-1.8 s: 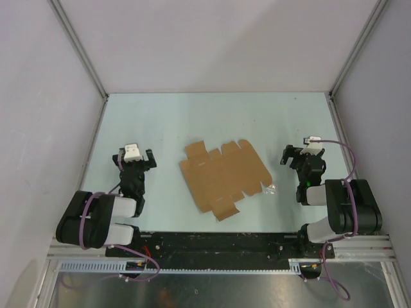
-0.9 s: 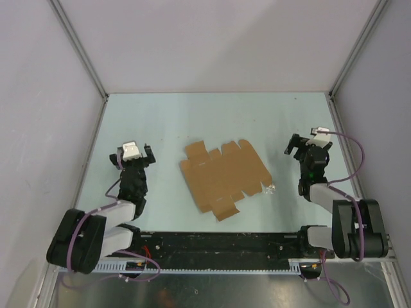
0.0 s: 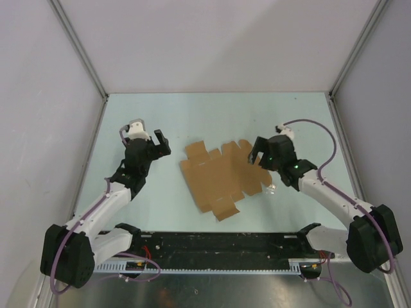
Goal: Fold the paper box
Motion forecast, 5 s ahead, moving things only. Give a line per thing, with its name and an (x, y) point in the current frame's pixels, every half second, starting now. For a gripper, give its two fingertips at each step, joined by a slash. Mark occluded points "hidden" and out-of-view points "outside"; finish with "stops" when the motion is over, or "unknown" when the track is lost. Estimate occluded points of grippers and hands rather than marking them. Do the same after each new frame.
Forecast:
robot's left gripper: (146, 145)/(166, 140) (154, 147)/(174, 143) (170, 152)/(190, 151) (158, 138)/(179, 135) (174, 126)/(193, 128) (176, 138)/(196, 140) (172, 141)/(192, 142) (172, 144)/(192, 146) (170, 145)/(190, 147) (169, 153)/(188, 155) (169, 161)/(187, 162)
robot's right gripper: (251, 156)/(270, 161) (261, 156)/(279, 167) (277, 153)/(293, 165) (251, 166)/(268, 176) (235, 189)/(252, 200) (226, 199)/(243, 210) (222, 202)/(236, 211) (225, 211)/(231, 214) (237, 203)/(239, 204) (262, 186)/(264, 187) (257, 181)/(265, 182)

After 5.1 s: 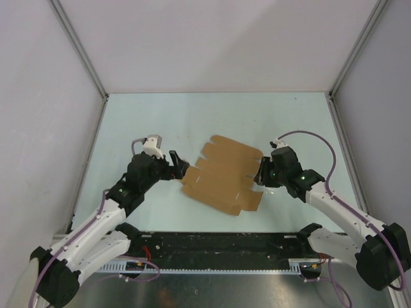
robot's left gripper: (170, 163)/(188, 164) (190, 196)/(203, 199) (192, 209)/(206, 211) (174, 186)/(190, 184) (176, 190)/(192, 190) (177, 189)/(193, 188) (180, 190)/(193, 190) (183, 189)/(195, 189) (187, 187)/(196, 187) (189, 186)/(196, 186) (191, 186)/(197, 187)
robot's right gripper: (255, 179)/(262, 180) (233, 161)/(233, 161) (228, 171)/(230, 171) (227, 181)/(240, 185) (232, 206)/(243, 215) (234, 211)/(244, 220) (233, 210)/(239, 216) (237, 209)/(240, 212) (239, 207)/(241, 209) (239, 206)/(240, 207) (238, 203)/(238, 203)

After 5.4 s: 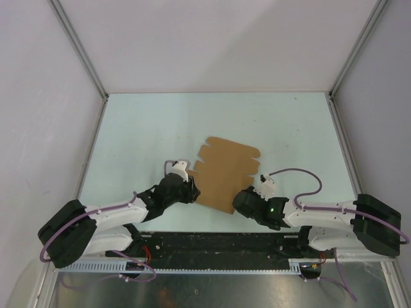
robot's left gripper: (194, 191)/(199, 192) (197, 194)/(203, 196) (199, 197)/(205, 199) (204, 198)/(209, 200) (198, 191)/(207, 194) (189, 191)/(202, 194) (173, 181)/(188, 181) (170, 181)/(185, 181) stops
robot's right gripper: (234, 202)/(237, 204) (230, 201)/(235, 203) (229, 203)/(234, 206) (229, 204)/(234, 206) (230, 198)/(236, 201) (240, 203)/(250, 207) (252, 201)/(261, 207) (265, 200)/(274, 206) (264, 195)/(271, 199) (261, 198)/(267, 201) (263, 197)/(263, 197)

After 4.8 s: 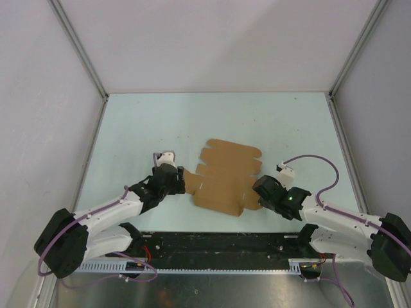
robot's left gripper: (169, 183)/(183, 183) (169, 181)/(184, 180) (168, 181)/(183, 180) (167, 182)/(181, 181) (165, 184)/(181, 183) (171, 189)/(177, 189) (180, 184)/(180, 184) (195, 184)/(195, 184) (197, 185)/(197, 186) (192, 179)/(200, 185) (169, 172)/(183, 174)
robot's right gripper: (263, 198)/(263, 198) (256, 192)/(256, 192) (248, 190)/(248, 190) (247, 191)/(249, 191) (237, 188)/(248, 185) (238, 180)/(250, 180) (248, 185)/(260, 185) (251, 187)/(262, 188) (252, 187)/(264, 188) (254, 185)/(266, 187) (254, 188)/(268, 191)

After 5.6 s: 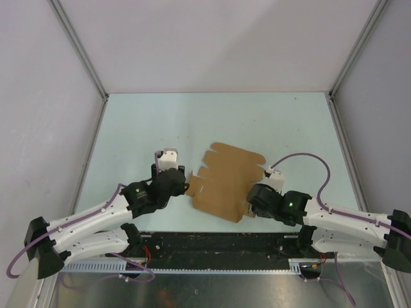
brown cardboard box blank: (227, 182) (227, 182) (227, 182) (227, 182) (225, 180) (223, 177) (214, 178) (202, 180) (195, 183) stops
robot's left gripper: (166, 179)/(181, 179) (165, 181)/(179, 182) (166, 180)/(180, 181) (165, 180)/(180, 180) (168, 180)/(182, 181) (173, 180)/(187, 181) (175, 185)/(187, 186) (175, 188)/(187, 189) (178, 192)/(188, 193) (183, 194)/(186, 194) (185, 194)/(187, 194)
robot's right gripper: (250, 207)/(262, 209) (257, 207)/(262, 208) (265, 208)/(267, 208) (262, 202)/(263, 202) (262, 200)/(262, 200) (260, 190)/(260, 190) (250, 184)/(250, 184) (234, 182)/(234, 182) (228, 183)/(228, 183) (222, 184)/(222, 184) (211, 190)/(216, 188)

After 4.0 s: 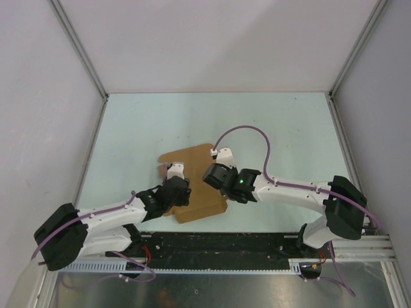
robot's left gripper: (178, 193)/(188, 194) (184, 194)/(186, 194) stops
robot's right gripper: (228, 183)/(228, 183) (221, 184)/(221, 184) (209, 191)/(216, 188) (205, 188)/(213, 185) (249, 168)/(259, 170) (248, 188)/(256, 190) (235, 192)/(243, 193) (227, 193)/(235, 194) (226, 193)/(235, 194) (226, 194)/(234, 196) (224, 196)/(230, 198)

